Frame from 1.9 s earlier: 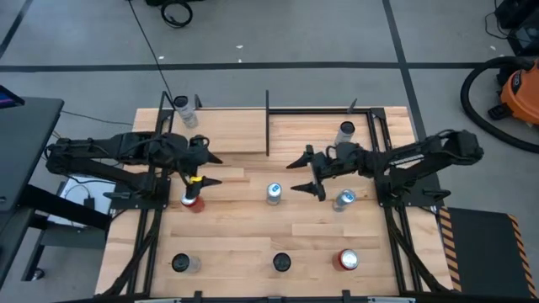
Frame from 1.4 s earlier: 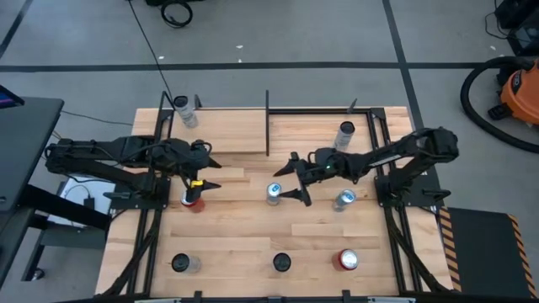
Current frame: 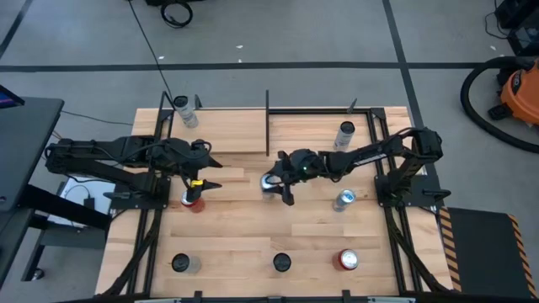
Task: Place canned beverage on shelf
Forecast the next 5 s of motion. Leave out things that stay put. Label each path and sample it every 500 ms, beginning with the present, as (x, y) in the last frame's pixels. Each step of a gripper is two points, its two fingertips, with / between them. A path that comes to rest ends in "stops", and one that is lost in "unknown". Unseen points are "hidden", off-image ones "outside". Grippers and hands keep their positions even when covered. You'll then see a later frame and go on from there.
silver and blue can: (269, 186) (261, 157) (252, 127) (245, 113) (239, 120) (236, 120) (235, 118) (237, 122) stops
robot's right gripper: (263, 190)/(262, 177) (249, 147)/(251, 134) (254, 107)/(258, 96) (236, 108)/(240, 97) (231, 115)/(236, 105) (232, 120)/(236, 110) (228, 114)/(232, 104) (231, 120)/(235, 110) (231, 121)/(236, 111) (229, 124)/(234, 110) (228, 119)/(234, 103)

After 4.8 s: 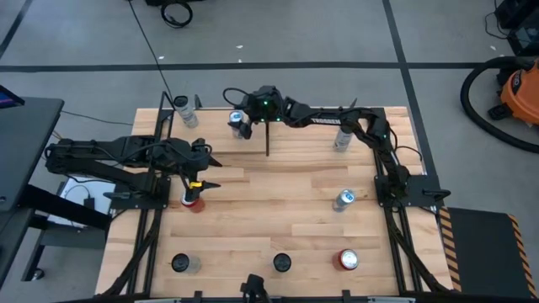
robot's right gripper: (228, 123)/(234, 108) (235, 108)/(242, 93) (235, 115)/(241, 101) (234, 120)/(240, 105) (232, 125)/(239, 109) (233, 122)/(239, 108) (236, 116)/(241, 104) (236, 114)/(240, 103) (236, 112)/(240, 101) (234, 115)/(238, 103) (238, 116)/(241, 104)

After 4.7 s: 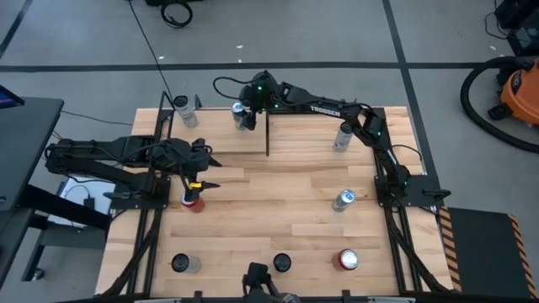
silver and blue can: (239, 116) (245, 118) (250, 117) (254, 115) stops
robot's left gripper: (222, 167)/(220, 186) (220, 167)/(218, 186) (220, 168)/(218, 186) (219, 168)/(218, 187) (219, 168)/(218, 186) (219, 168)/(218, 186) (219, 167)/(218, 186) (204, 169)/(208, 185) (188, 172)/(197, 186) (183, 182)/(193, 194) (186, 188)/(195, 201)
robot's right gripper: (235, 114)/(239, 102) (238, 116)/(242, 104) (247, 110)/(252, 100) (250, 108)/(256, 98) (250, 110)/(256, 99) (250, 112)/(256, 100) (249, 107)/(256, 93) (259, 112)/(264, 97) (263, 119)/(268, 104) stops

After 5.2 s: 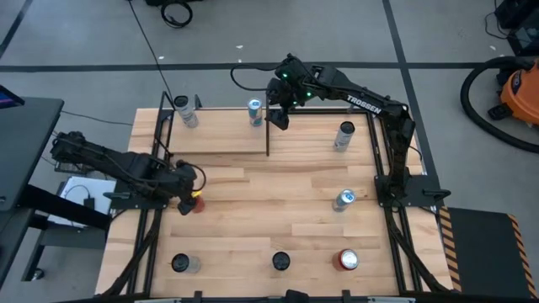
red soda can: (193, 201) (193, 201) (193, 201) (193, 201) (193, 201) (193, 201) (194, 202) (195, 203) (197, 198) (204, 184) (210, 167)
robot's left gripper: (187, 188)/(196, 201) (187, 188)/(196, 201) (187, 189)/(196, 203) (186, 193)/(195, 207) (186, 194)/(195, 208) (187, 194)/(196, 208) (190, 196)/(199, 210) (191, 196)/(200, 210) (193, 195)/(201, 208) (195, 189)/(202, 202) (202, 154)/(211, 165)

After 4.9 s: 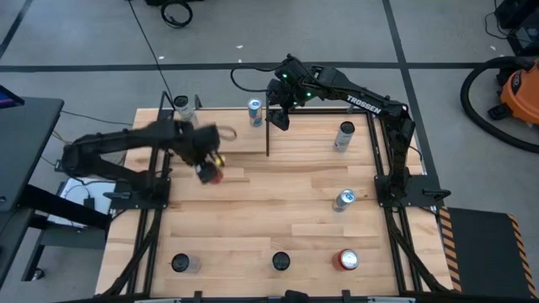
red soda can: (210, 172) (210, 136) (210, 114) stops
robot's left gripper: (203, 160)/(211, 172) (204, 114)/(213, 125) (205, 102)/(215, 111) (208, 102)/(218, 111) (205, 102)/(216, 111) (205, 102)/(215, 110) (205, 102)/(216, 111) (205, 103)/(217, 112) stops

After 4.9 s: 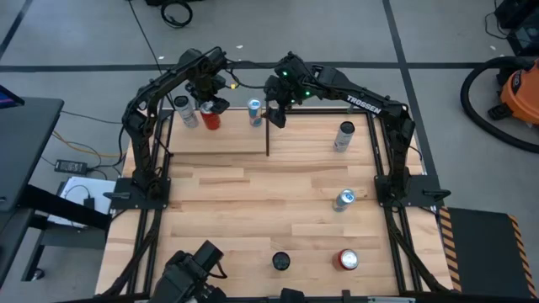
robot's left gripper: (205, 107)/(217, 115) (205, 107)/(217, 115) (206, 107)/(217, 115) (208, 106)/(219, 114) (209, 107)/(220, 115) (209, 108)/(220, 117) (208, 109)/(222, 119) (209, 106)/(222, 115) (207, 99)/(220, 109) (206, 102)/(218, 114) (207, 112)/(217, 127)
robot's right gripper: (260, 117)/(265, 102) (244, 98)/(249, 81) (236, 81)/(242, 63) (235, 79)/(241, 61) (235, 79)/(241, 61) (235, 79)/(241, 61) (235, 79)/(241, 61) (235, 79)/(241, 61) (235, 79)/(241, 61) (235, 79)/(241, 60) (234, 72)/(241, 58)

